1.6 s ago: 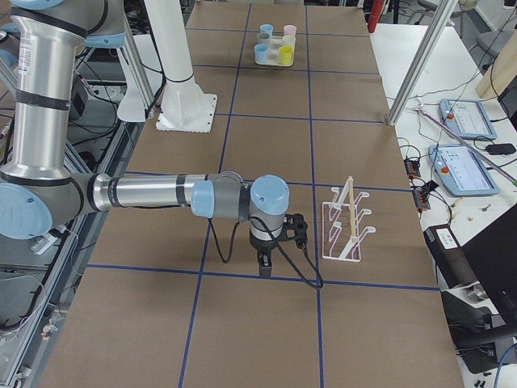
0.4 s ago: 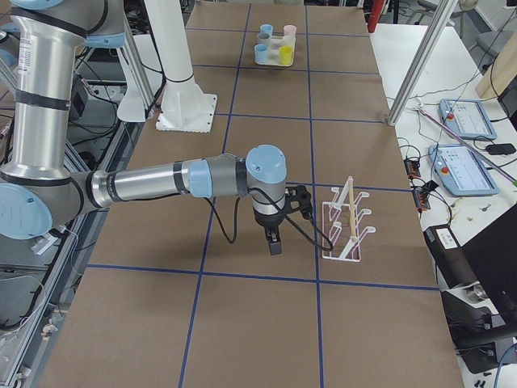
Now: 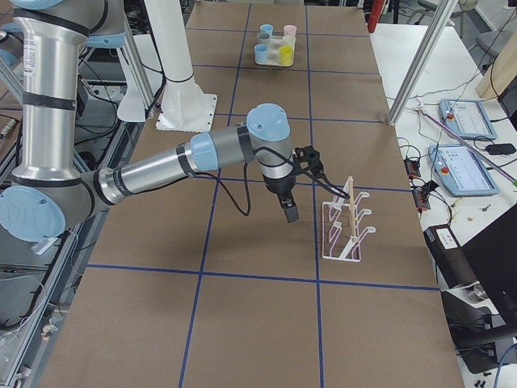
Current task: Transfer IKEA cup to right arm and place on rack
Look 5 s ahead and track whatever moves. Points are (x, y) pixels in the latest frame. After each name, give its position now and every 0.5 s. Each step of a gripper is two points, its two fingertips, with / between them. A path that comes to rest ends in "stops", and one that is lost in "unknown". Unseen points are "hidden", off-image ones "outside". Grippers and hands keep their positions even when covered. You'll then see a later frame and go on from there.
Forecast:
pink cup: (290, 32) (290, 32) (290, 32) (290, 32) (290, 32) (290, 32) (290, 32) (290, 30) (291, 27) (295, 17) (299, 7)
robot's left gripper: outside outside outside (304, 8)/(296, 14) (300, 20)/(294, 26) (299, 23)/(293, 29) (294, 26)/(291, 29) (292, 28)/(291, 29) (291, 27)/(291, 27) (300, 11)/(300, 11) outside
robot's right gripper: (282, 194)/(292, 219) (292, 173)/(305, 196) (294, 153)/(303, 175) (287, 136)/(295, 157) (285, 133)/(293, 153) (285, 133)/(293, 153) (285, 133)/(293, 154) (285, 134)/(293, 154) (290, 128)/(300, 147) (302, 112)/(317, 128) (293, 105)/(311, 116)

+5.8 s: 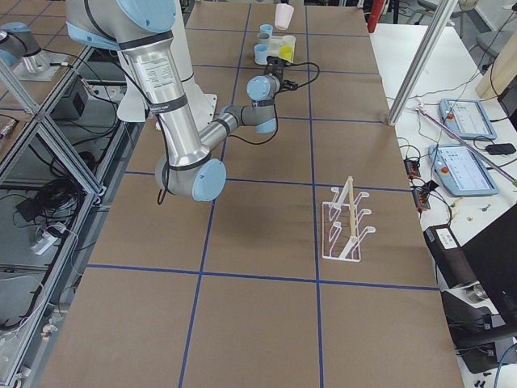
pink cup: (284, 16) (282, 33) (280, 47) (279, 54) (278, 57) (277, 58) (276, 59) (276, 62) (275, 64) (282, 68) (290, 72)
robot's left gripper: (287, 13)/(287, 13) (284, 34)/(284, 34) (282, 48)/(282, 48) (281, 53)/(281, 53) (279, 57)/(279, 57) (278, 58)/(278, 58) (278, 58)/(278, 58) (278, 58)/(278, 58) (278, 59)/(278, 57) (286, 53)/(284, 47) (301, 37)/(298, 36)
robot's right gripper: (275, 79)/(294, 84) (268, 70)/(286, 75) (267, 66)/(284, 71) (267, 65)/(284, 70) (267, 65)/(284, 70) (267, 66)/(284, 70) (268, 65)/(283, 70) (269, 66)/(283, 70) (270, 69)/(282, 72) (270, 71)/(283, 74) (280, 79)/(292, 82)

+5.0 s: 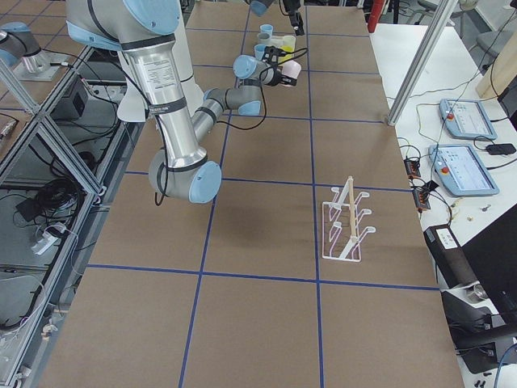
pink cup: (291, 73) (317, 89) (343, 110) (364, 141) (381, 172) (381, 193) (376, 202) (372, 206) (370, 209) (368, 211) (368, 215)
robot's left gripper: (302, 35)/(298, 35) (307, 5)/(299, 10) outside stops
robot's right gripper: (282, 80)/(295, 83) (310, 94)/(324, 92) (345, 119)/(361, 108) (371, 152)/(388, 139) (383, 183)/(397, 169) (382, 204)/(395, 190) (376, 210)/(390, 196) (372, 215)/(385, 202) stops

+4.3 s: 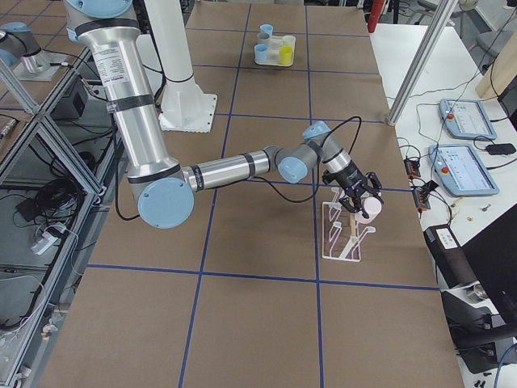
robot's left gripper: outside outside outside outside outside (299, 8)/(294, 15) (297, 24)/(292, 31) (293, 35)/(290, 39) (292, 37)/(290, 40) (291, 38)/(290, 38) (295, 29)/(295, 29)
robot's right gripper: (368, 217)/(381, 204) (368, 216)/(381, 203) (365, 215)/(383, 197) (362, 197)/(382, 179) (335, 158)/(358, 152) (312, 119)/(331, 123) (298, 105)/(317, 110) (295, 102)/(313, 108) (293, 102)/(311, 107) (292, 102)/(310, 108) (286, 101)/(304, 106)

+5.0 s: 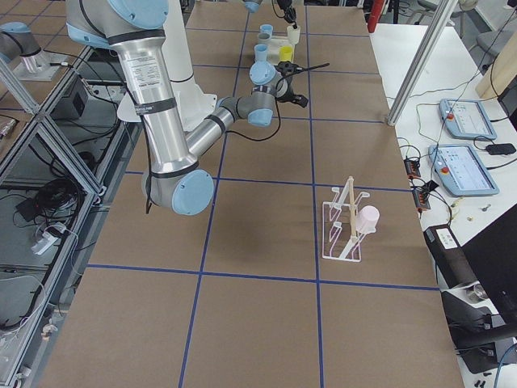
cream white cup: (293, 34) (294, 23) (289, 26) (281, 40) (273, 55) (270, 64) (271, 68) (272, 70) stops
robot's left gripper: (296, 27)/(296, 28) (297, 15)/(297, 15) (291, 20)/(291, 20) (282, 40)/(282, 40) (273, 54)/(273, 54) (272, 63)/(272, 63) (274, 66)/(274, 66) (275, 70)/(275, 70) stops
robot's right gripper: (285, 100)/(303, 105) (273, 100)/(291, 104) (265, 96)/(283, 99) (263, 88)/(281, 91) (263, 83)/(282, 86) (262, 81)/(281, 84) (261, 81)/(279, 84) (261, 80)/(279, 83) (262, 80)/(279, 83) stops

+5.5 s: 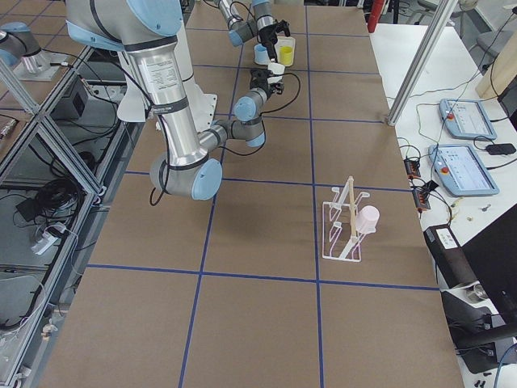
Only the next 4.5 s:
cream white cup: (275, 74) (282, 78) (300, 88) (318, 97) (341, 117) (363, 149) (376, 186) (382, 212) (376, 219) (372, 223)
robot's left gripper: (277, 71)/(275, 68) (285, 65)/(282, 60) (297, 45)/(293, 46) (303, 14)/(297, 20) outside/(297, 5) stops
robot's right gripper: (267, 79)/(280, 81) (272, 83)/(285, 86) (291, 97)/(303, 99) (307, 102)/(320, 101) (331, 120)/(347, 113) (360, 154)/(379, 142) (377, 196)/(395, 184) (374, 217)/(390, 205) (368, 225)/(384, 214) (367, 227)/(381, 216)

